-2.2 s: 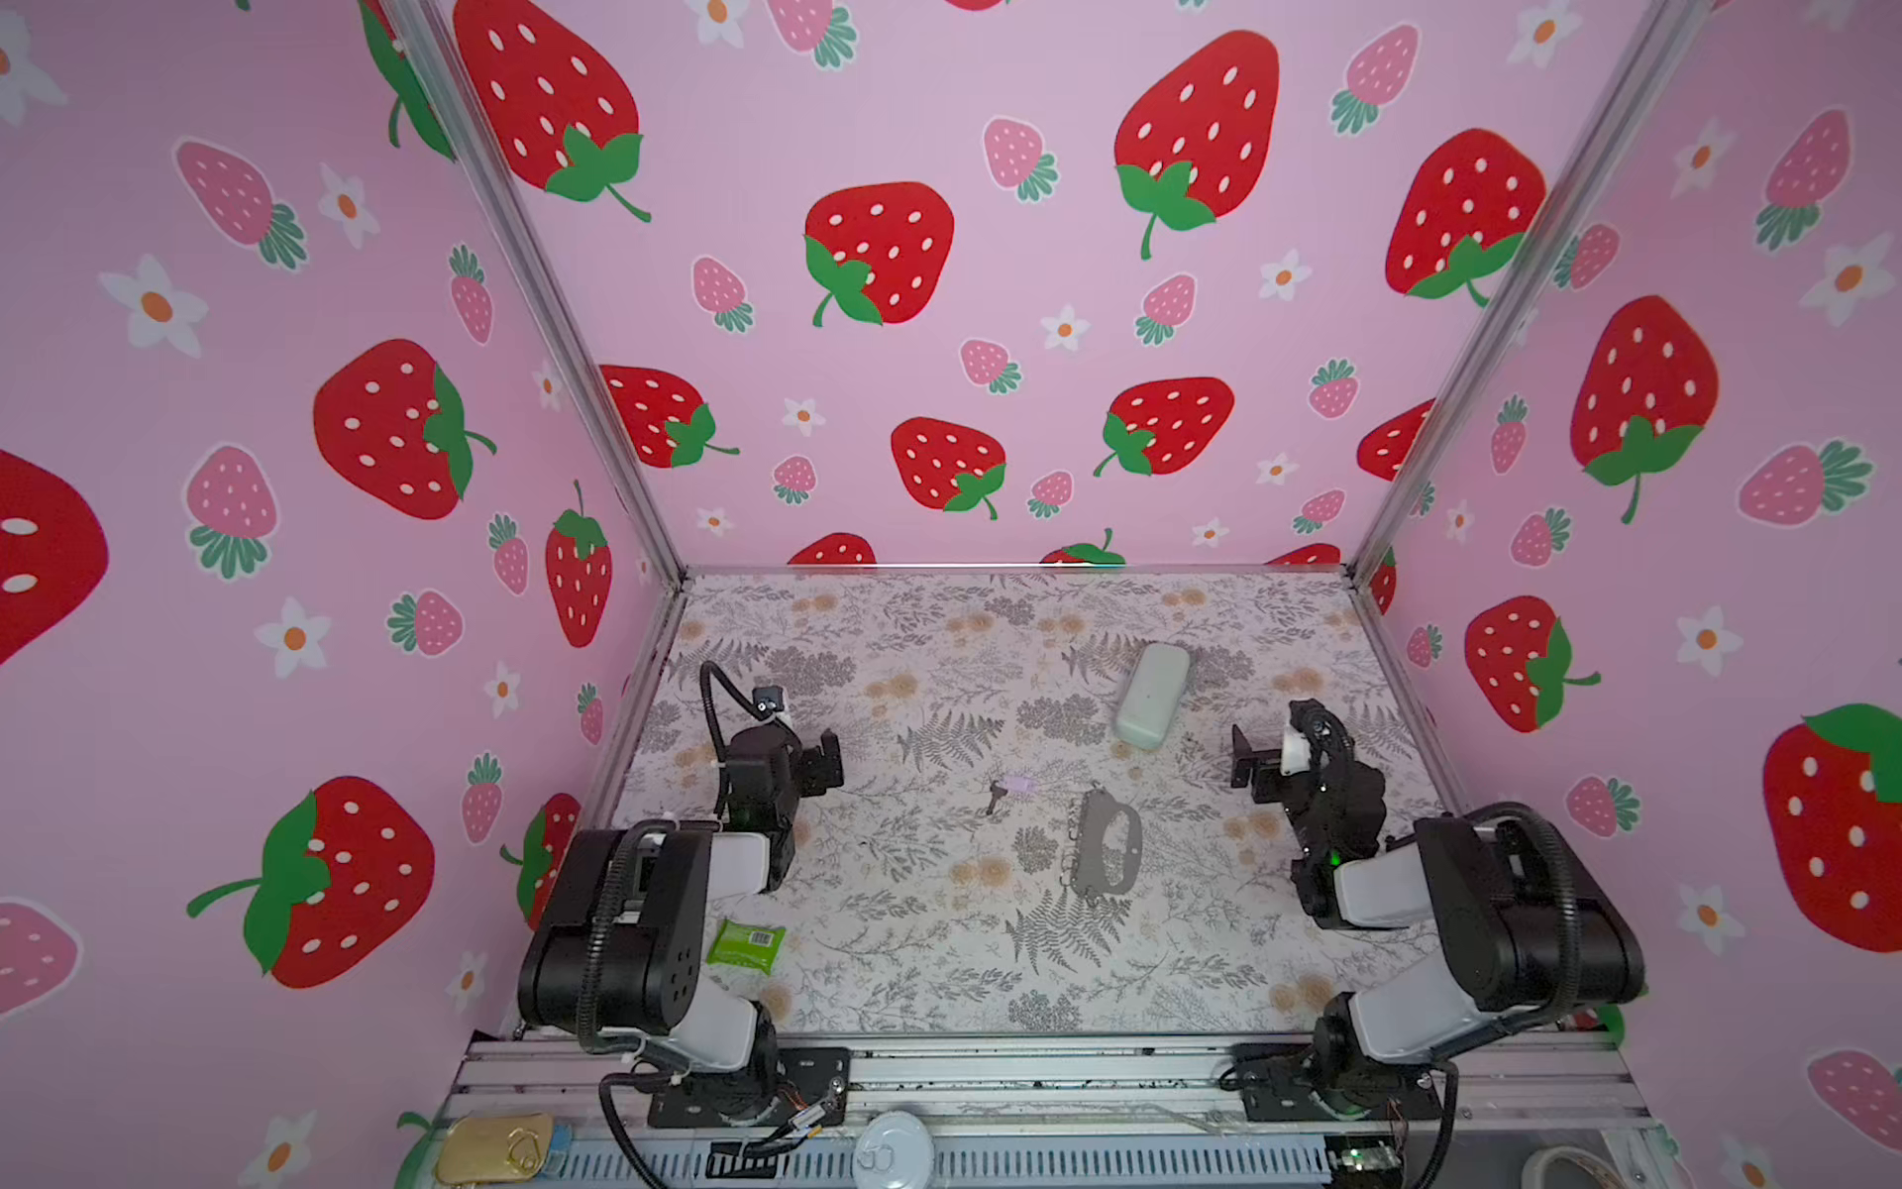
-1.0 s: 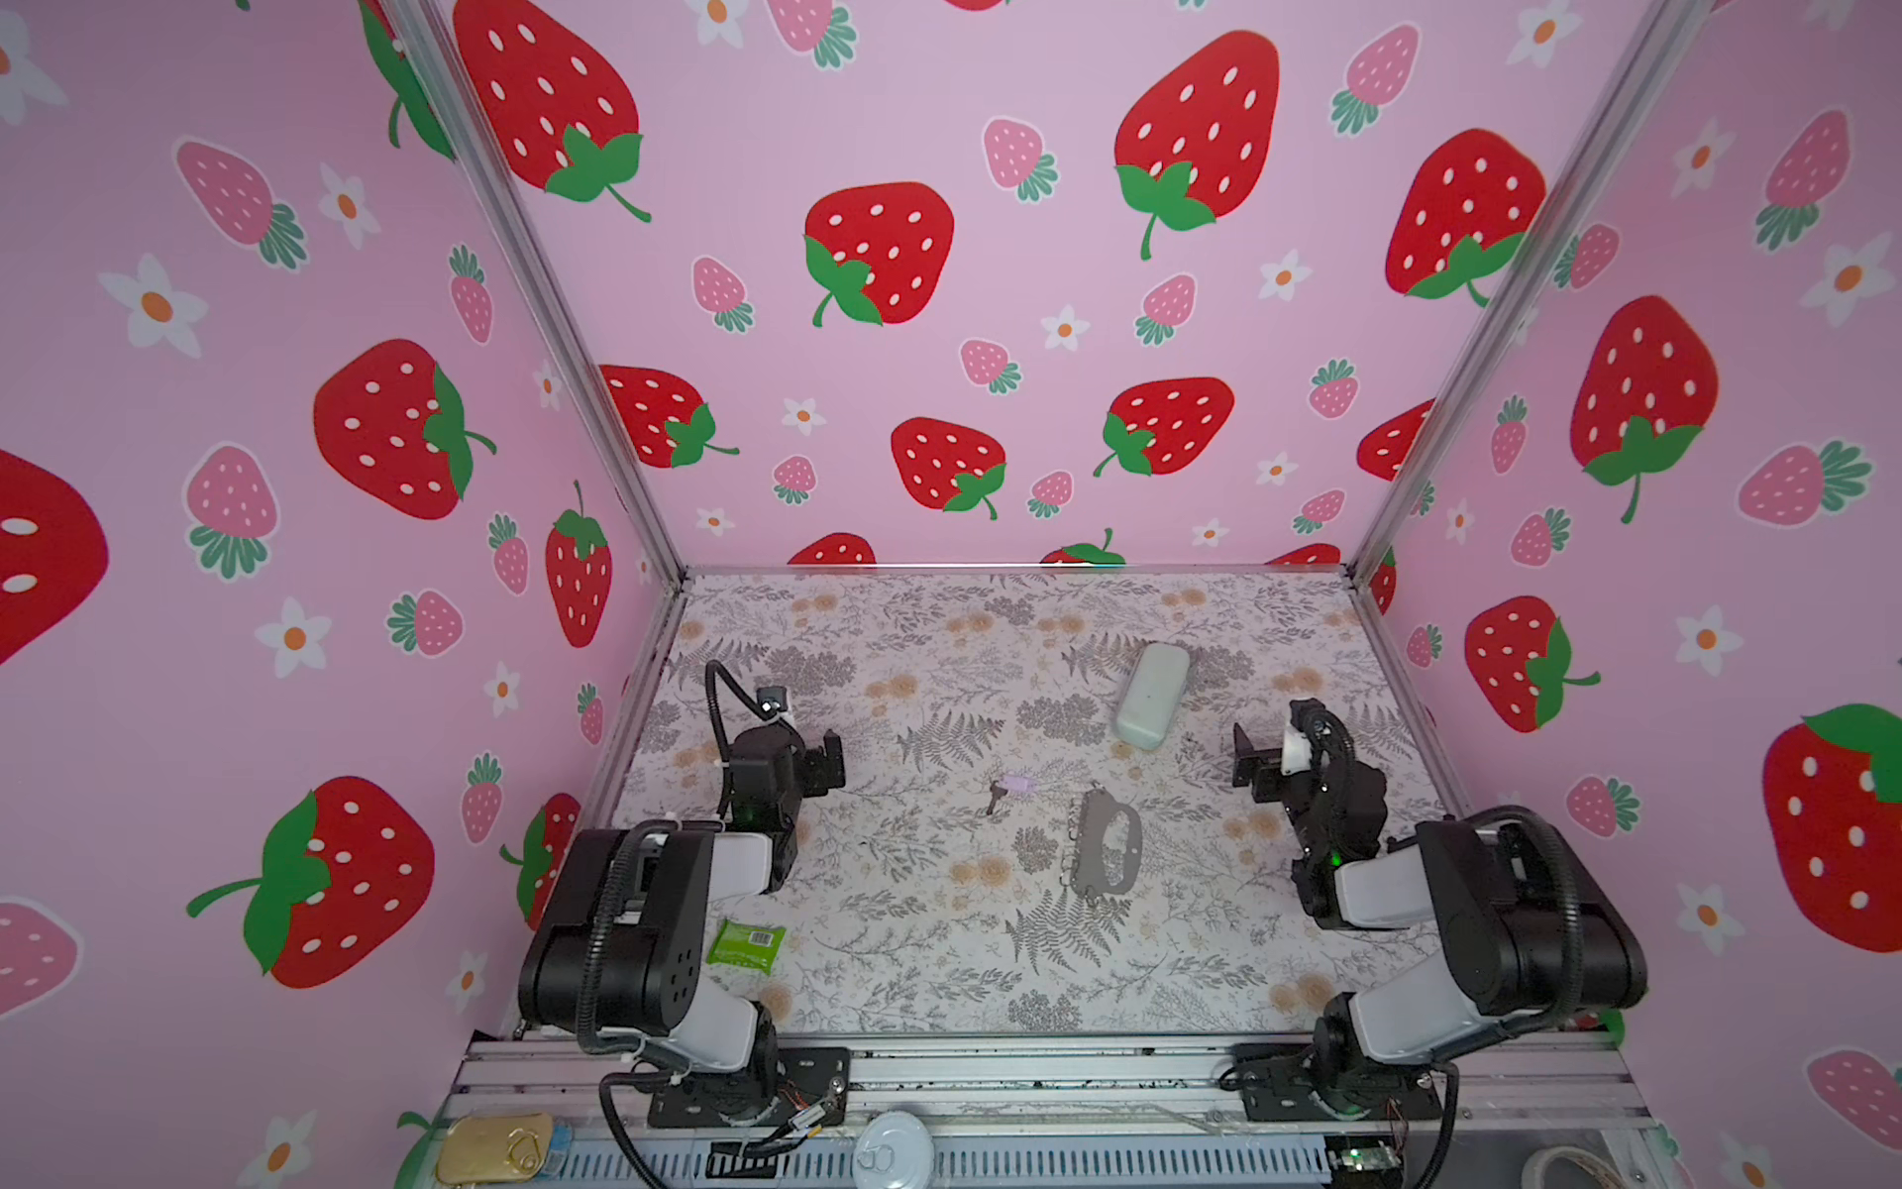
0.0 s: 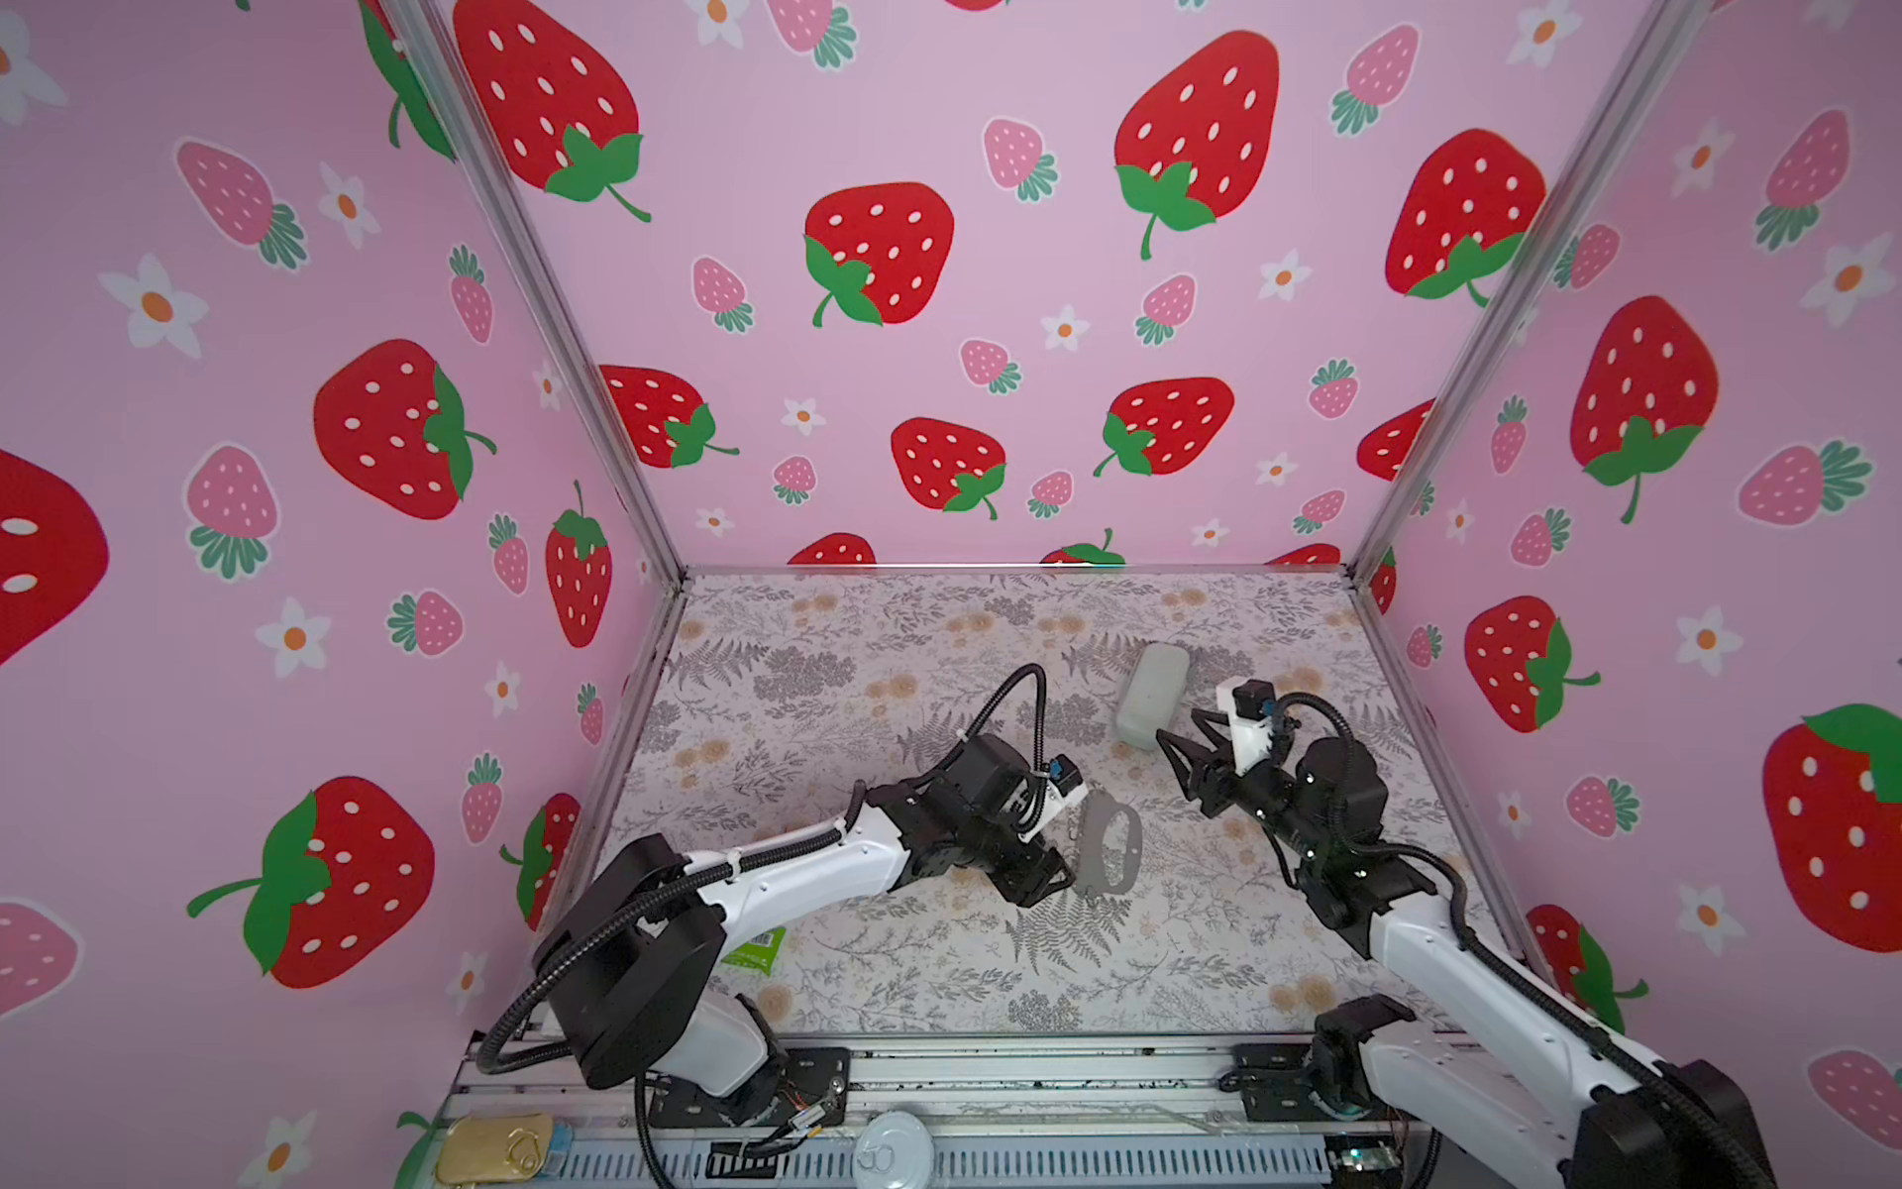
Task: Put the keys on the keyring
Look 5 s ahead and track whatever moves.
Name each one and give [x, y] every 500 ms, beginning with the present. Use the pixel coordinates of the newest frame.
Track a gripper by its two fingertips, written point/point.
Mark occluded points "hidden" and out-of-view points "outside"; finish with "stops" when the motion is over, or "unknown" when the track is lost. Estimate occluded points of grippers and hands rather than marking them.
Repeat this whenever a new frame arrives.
robot's left gripper: [1042, 847]/[1070, 879] [1046, 867]/[1068, 889] [1052, 869]/[1075, 889] [1055, 878]/[1070, 891] [1065, 884]/[1069, 889] [1068, 883]/[1068, 883] [1078, 836]/[1078, 836] [1068, 808]/[1068, 808] [1072, 793]/[1072, 793] stops
robot's right gripper: [1158, 733]/[1190, 715] [1166, 748]/[1193, 734] [1164, 750]/[1189, 738] [1164, 752]/[1187, 739] [1164, 752]/[1188, 738] [1161, 756]/[1184, 742] [1139, 772]/[1157, 755] [1108, 806]/[1119, 780] [1094, 785]/[1101, 757] stops

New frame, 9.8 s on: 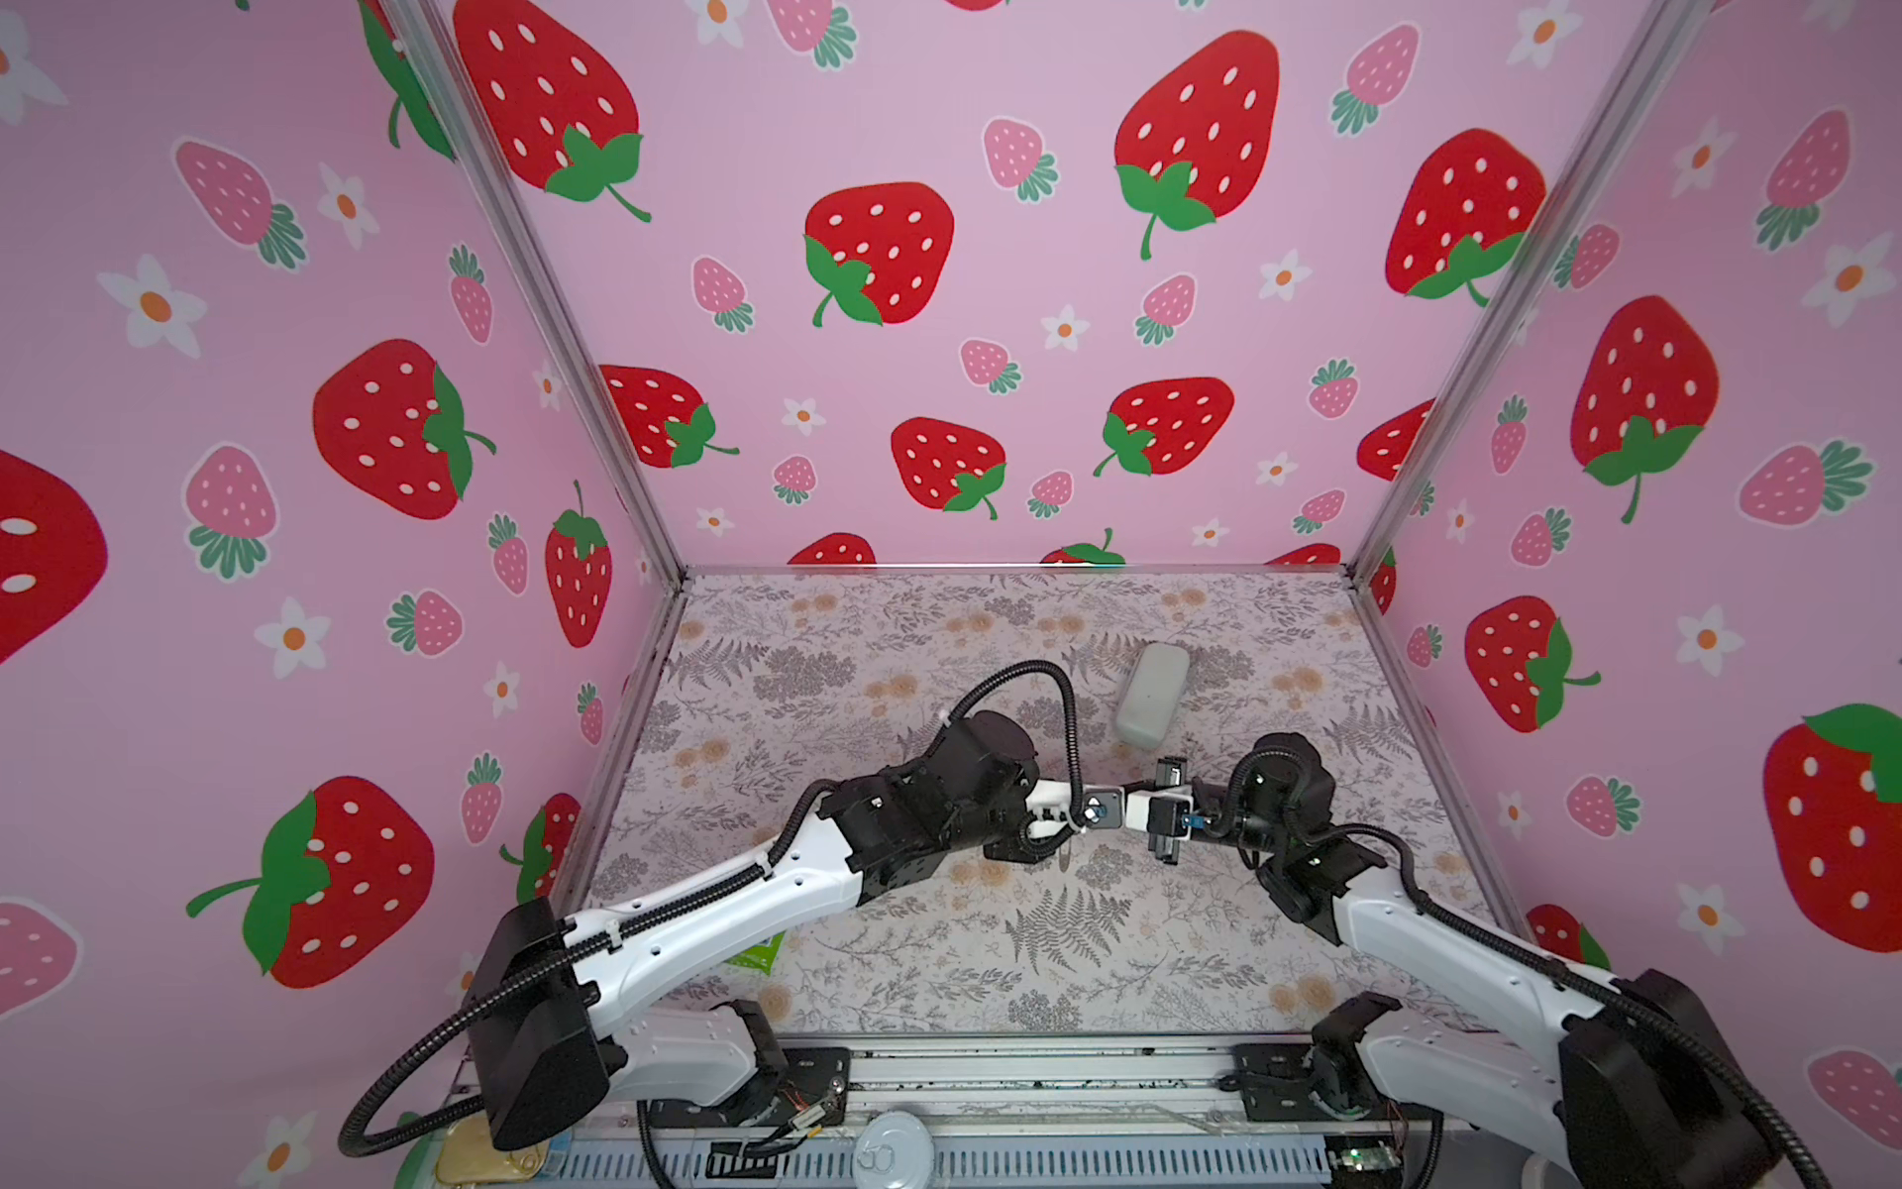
robot's left gripper: [1068, 795]/[1068, 795] [1064, 765]/[1071, 808] [1039, 758]/[1050, 786] [1055, 749]/[1065, 773] [1063, 759]/[1068, 773] [1063, 774]/[1064, 777] [1059, 780]/[1059, 780] [1051, 782]/[1051, 782] [1052, 784]/[1052, 784] [1054, 784]/[1054, 784] [1054, 755]/[1055, 801]

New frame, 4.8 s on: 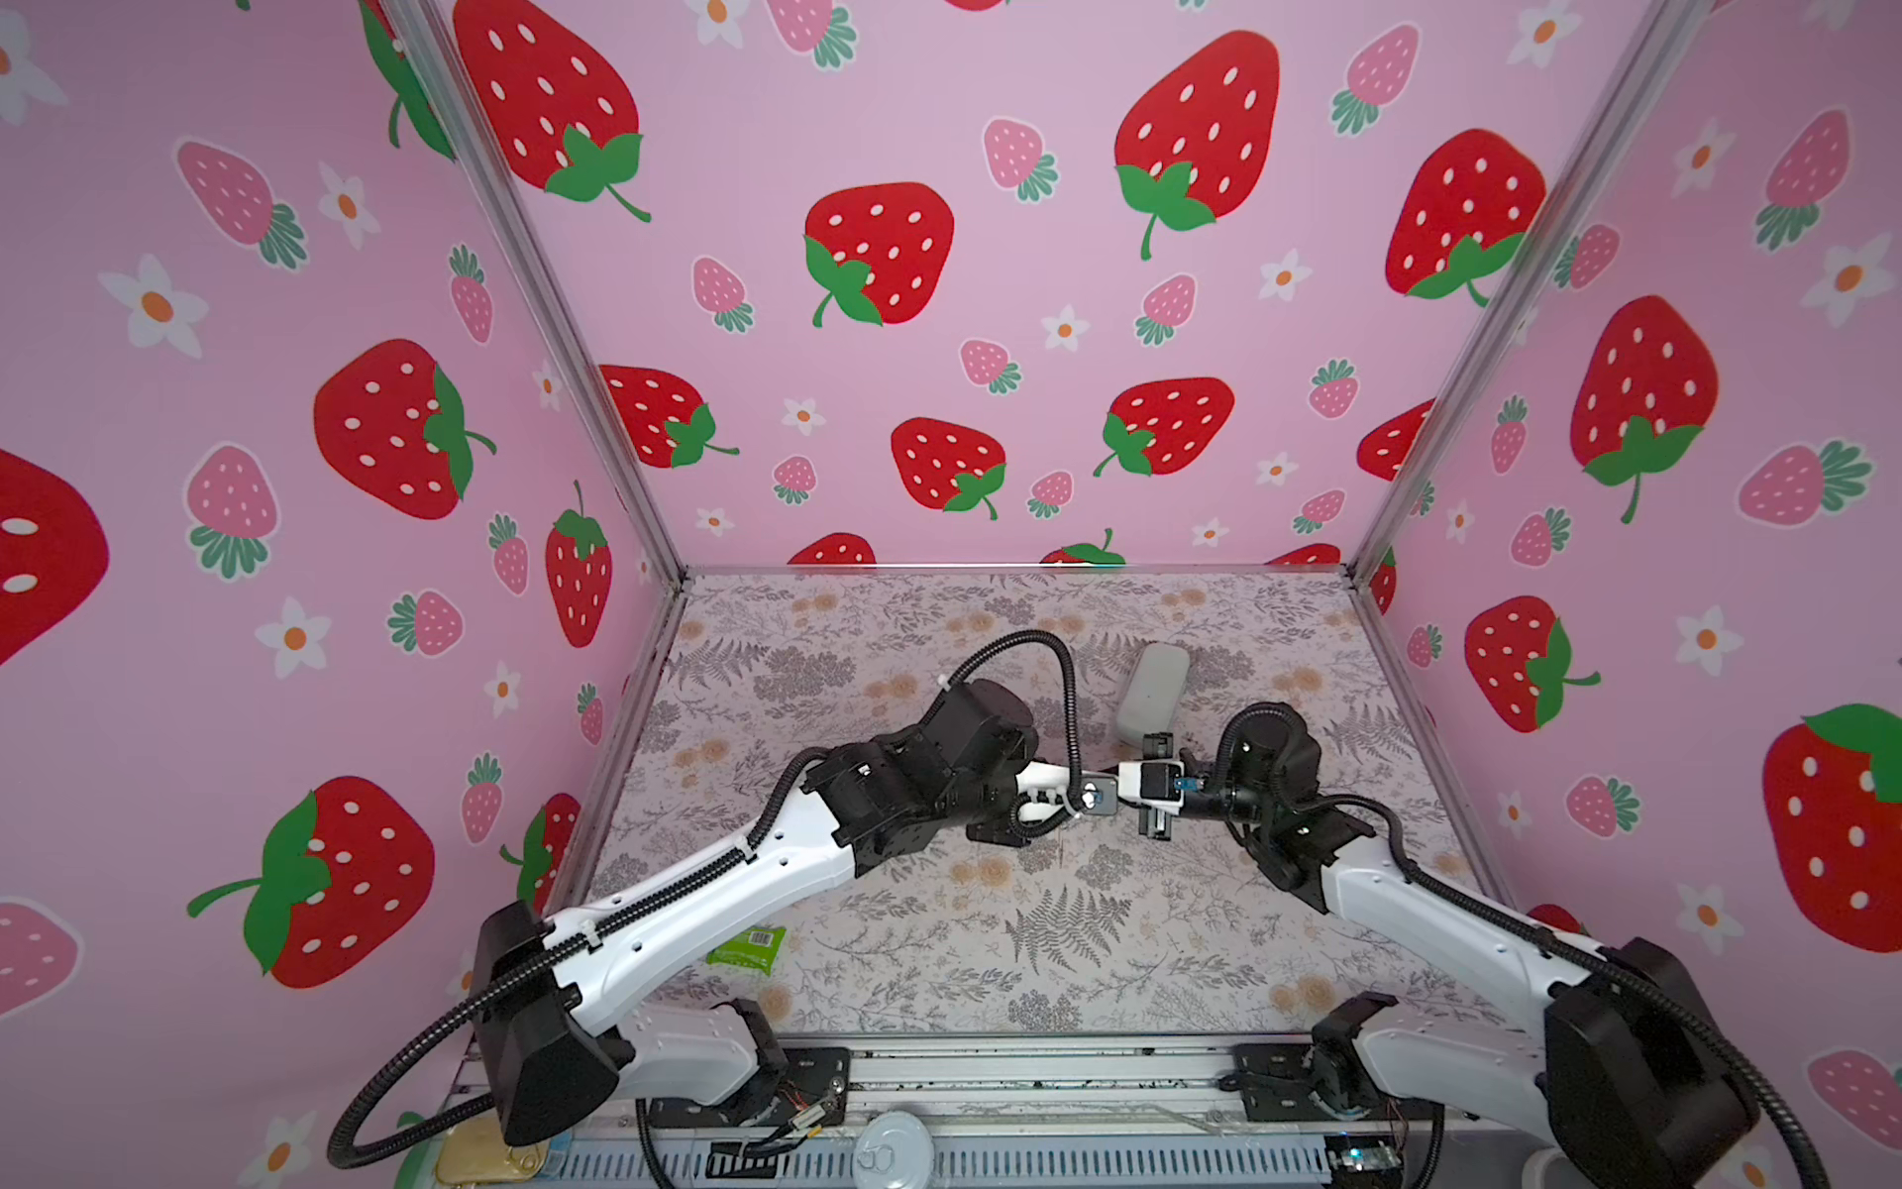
robot's left gripper: [1053, 778]/[1053, 785] [1031, 727]/[1042, 772] [1021, 732]/[1034, 763] [1035, 739]/[1045, 766] [1054, 758]/[1061, 780] [1061, 767]/[1065, 780] stops

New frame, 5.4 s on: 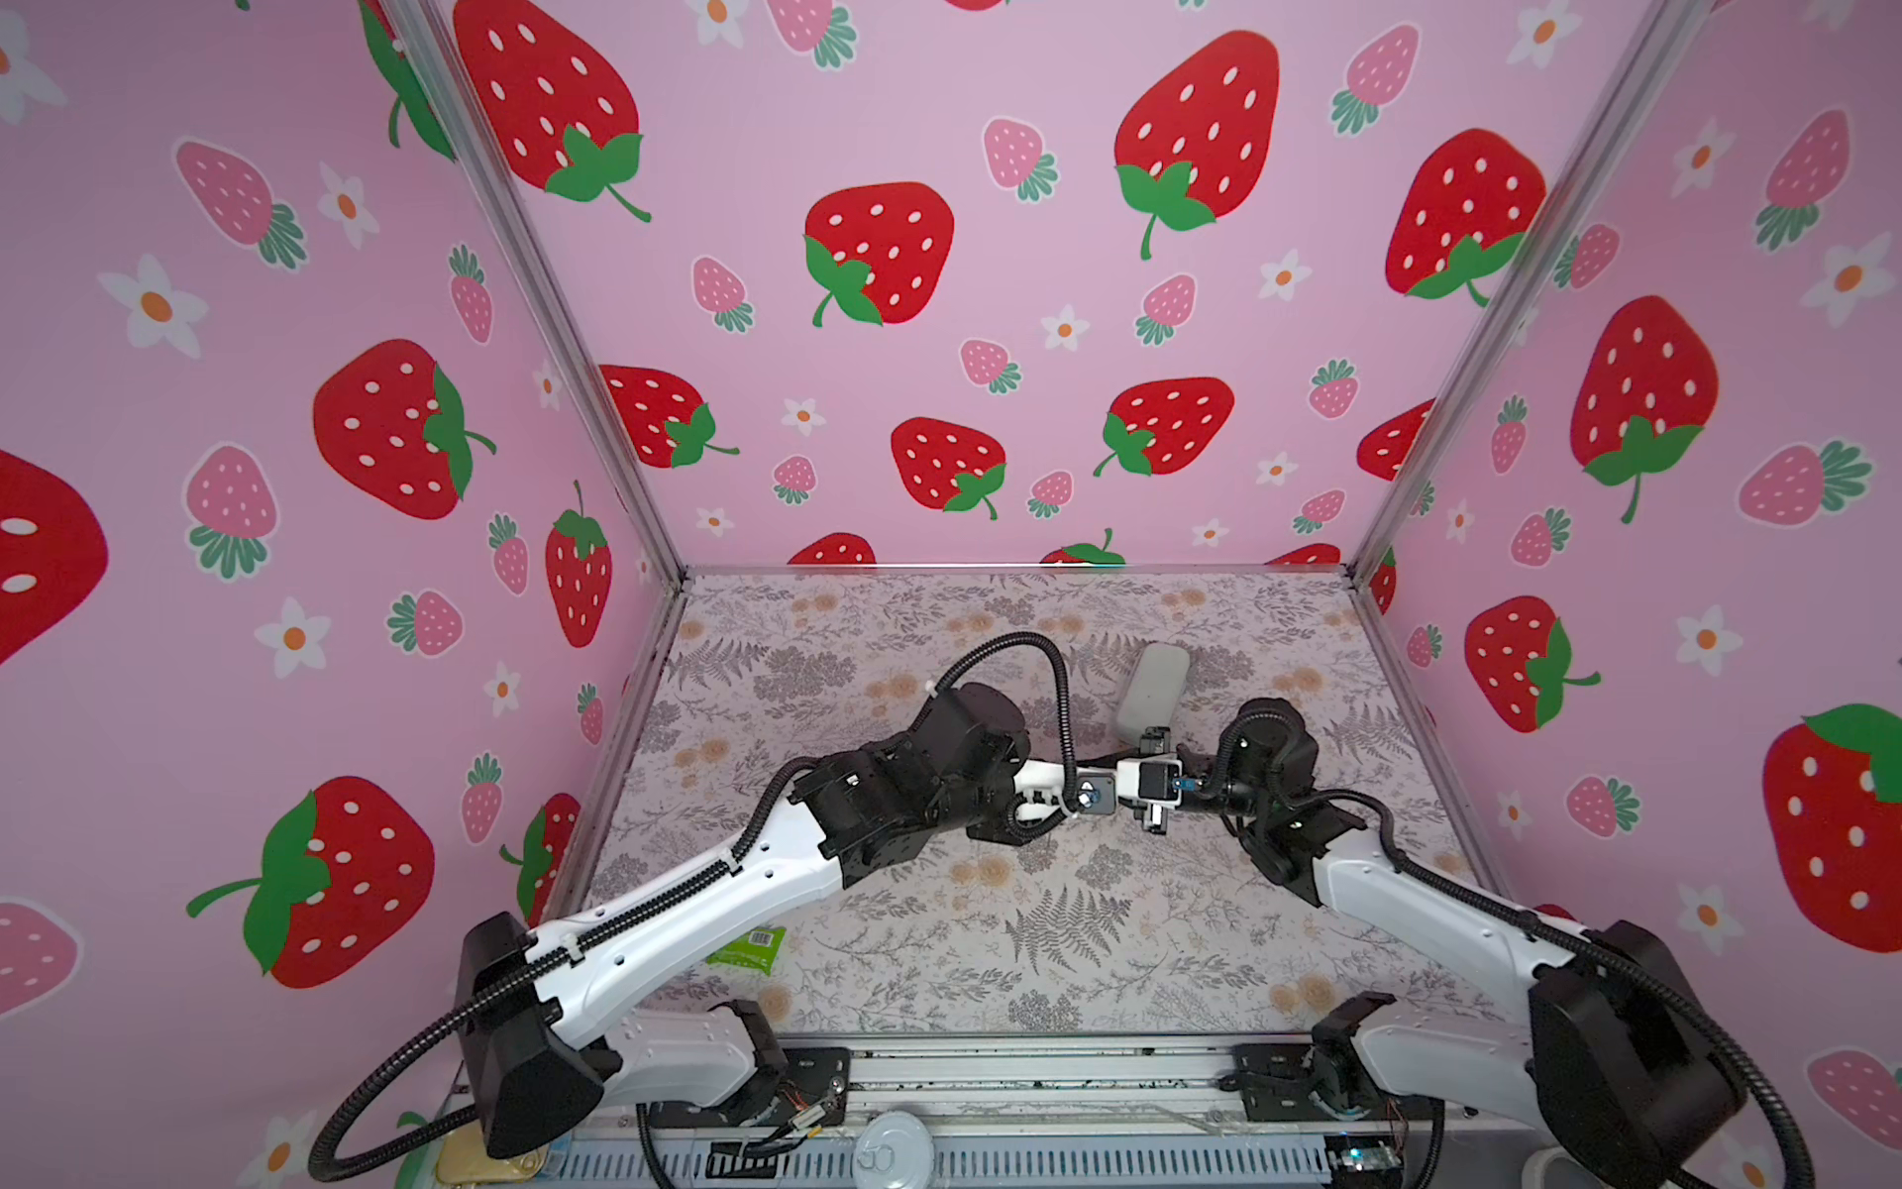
robot's left gripper: [1054, 773]/[1054, 773] [1056, 770]/[1056, 770] [1054, 767]/[1054, 767] [1052, 770]/[1052, 770] [1052, 772]/[1052, 772] [1047, 746]/[1049, 785] [996, 733]/[1008, 773] [999, 757]/[1012, 779] [984, 759]/[998, 770] stops
robot's right gripper: [1062, 779]/[1062, 767] [1062, 778]/[1063, 765] [1063, 776]/[1064, 766] [1062, 777]/[1063, 768] [1061, 771]/[1062, 771] [1061, 771]/[1061, 771] [1064, 775]/[1064, 774] [1089, 786]/[1089, 786] [1105, 801]/[1105, 801] stops

